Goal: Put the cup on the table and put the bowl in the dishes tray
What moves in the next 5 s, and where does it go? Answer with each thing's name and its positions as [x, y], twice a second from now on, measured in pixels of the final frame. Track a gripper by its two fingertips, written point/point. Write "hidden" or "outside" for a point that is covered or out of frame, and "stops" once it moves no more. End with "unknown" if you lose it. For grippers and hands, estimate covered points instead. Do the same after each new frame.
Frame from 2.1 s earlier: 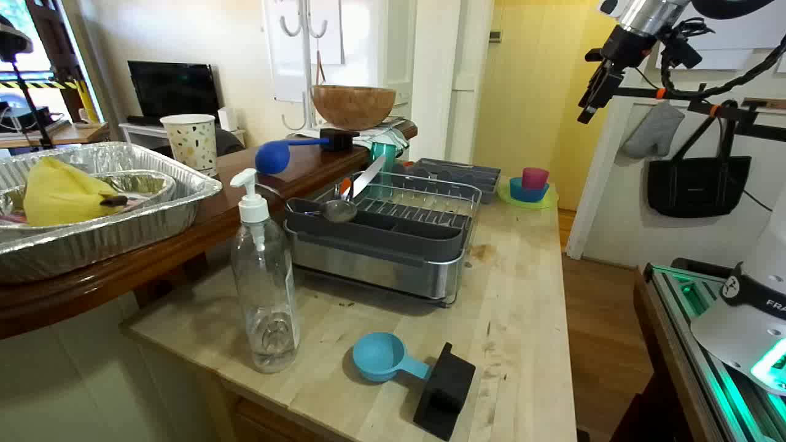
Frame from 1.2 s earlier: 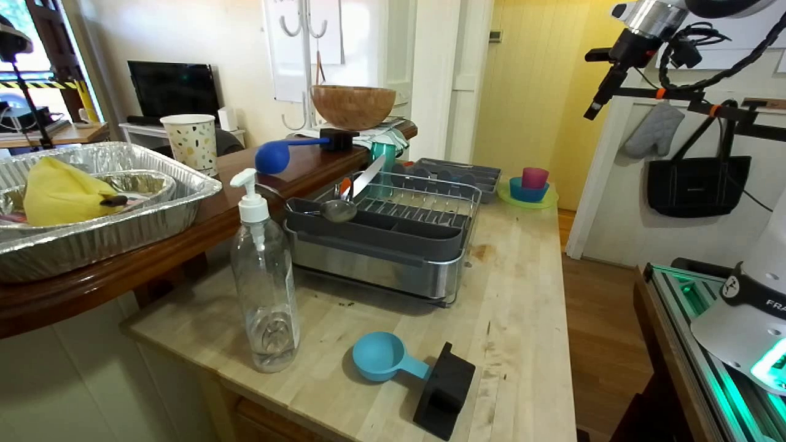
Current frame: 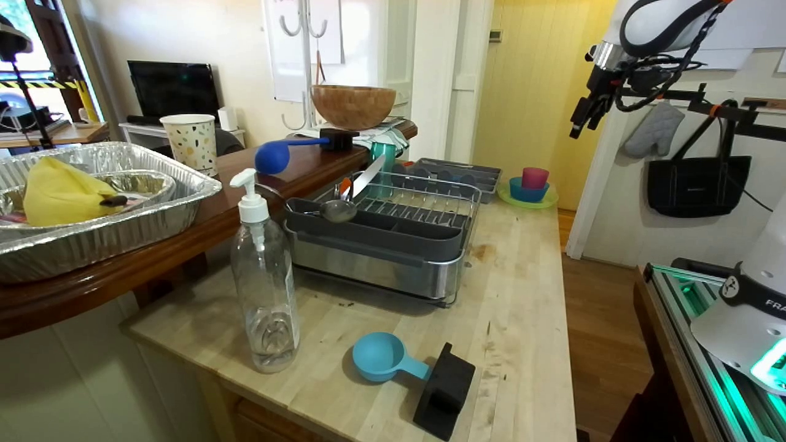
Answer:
pink plastic cup: [534, 180] [534, 180] [534, 180] [534, 180] [534, 180] [534, 178] [534, 174] [532, 161] [525, 168] [516, 180] [513, 195]
gripper: [590, 129]/[574, 137] [575, 141]/[556, 149] [555, 153]/[537, 160] [543, 160]/[527, 166] [530, 170]/[521, 173] [525, 175]/[524, 175] [530, 168]/[529, 168] [528, 155]/[527, 155] [522, 154]/[521, 155] [512, 170]/[511, 171] [510, 189]/[510, 190]

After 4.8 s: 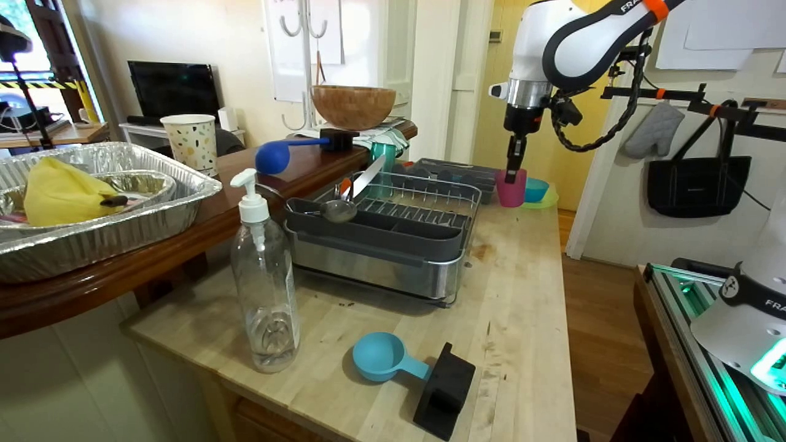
pink plastic cup: [511, 188] [515, 205] [516, 212] [513, 215] [510, 211] [512, 214] [513, 222] stops
gripper: [509, 182]/[509, 182] [513, 200]/[513, 201] [519, 208]/[519, 209] [513, 209]/[514, 210] [510, 206]/[510, 207] [511, 209]/[512, 210] [510, 210]/[509, 216] [508, 195]/[507, 210] [511, 160]/[505, 172] [534, 131]/[520, 138] [549, 146]/[532, 150]

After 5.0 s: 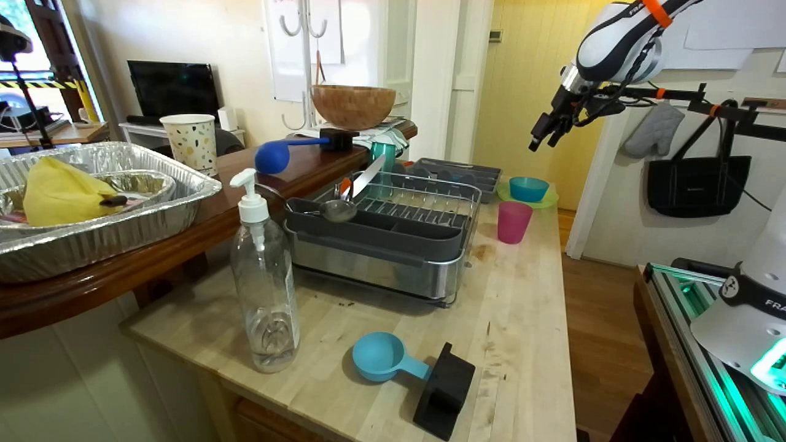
blue plastic bowl: [528, 189] [528, 189] [528, 189] [529, 189] [530, 186] [530, 176] [539, 161] [544, 145] [538, 136] [523, 135] [521, 136]
gripper: [549, 146]/[532, 150] [545, 165]/[529, 170] [536, 178]/[522, 184] [527, 190]/[518, 195] [519, 190]/[517, 191] [520, 179]/[519, 180] [530, 167]/[530, 168] [548, 147]/[549, 147] [548, 134]/[548, 135] [537, 134]/[538, 134] [537, 134]/[538, 135]

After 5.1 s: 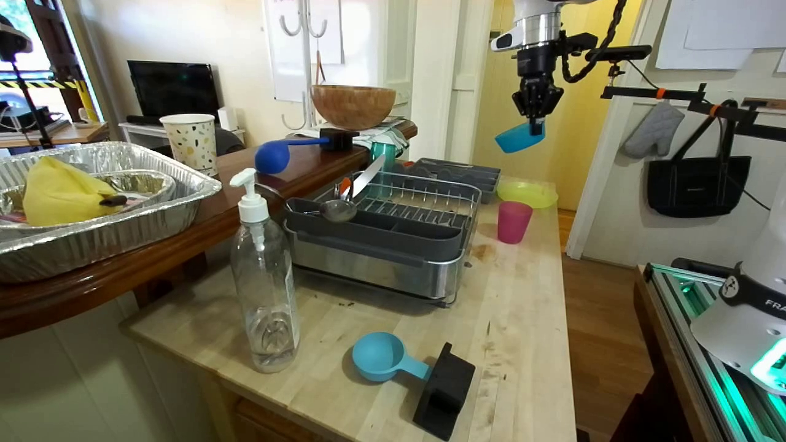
blue plastic bowl: [521, 136] [501, 144] [488, 144] [471, 159] [459, 171] [457, 183] [459, 192] [457, 197] [456, 202] stops
gripper: [535, 135]/[537, 135] [523, 139]/[525, 138] [512, 134]/[514, 134] [495, 149]/[497, 149] [478, 160]/[480, 159] [477, 171]/[478, 171] [479, 179]/[481, 178] [477, 185]/[479, 184] [474, 189]/[475, 189] [472, 190]/[474, 189] [461, 194]/[482, 182]

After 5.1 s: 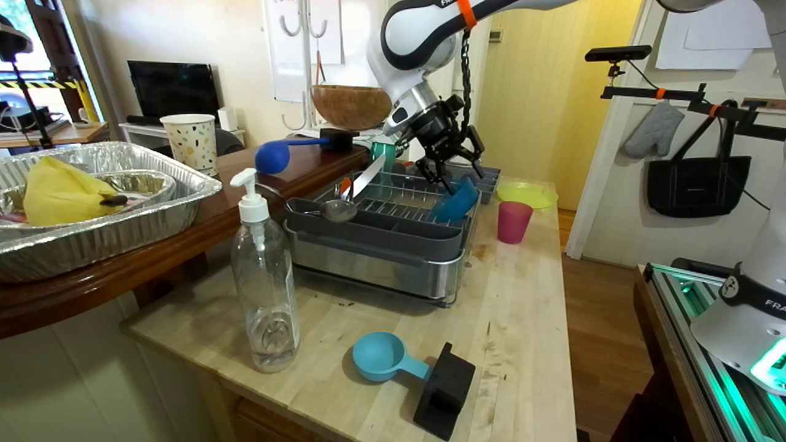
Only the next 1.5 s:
gripper: [456, 193]/[482, 178] [449, 171]/[485, 153] [459, 146]/[495, 133] [480, 126]/[509, 121]

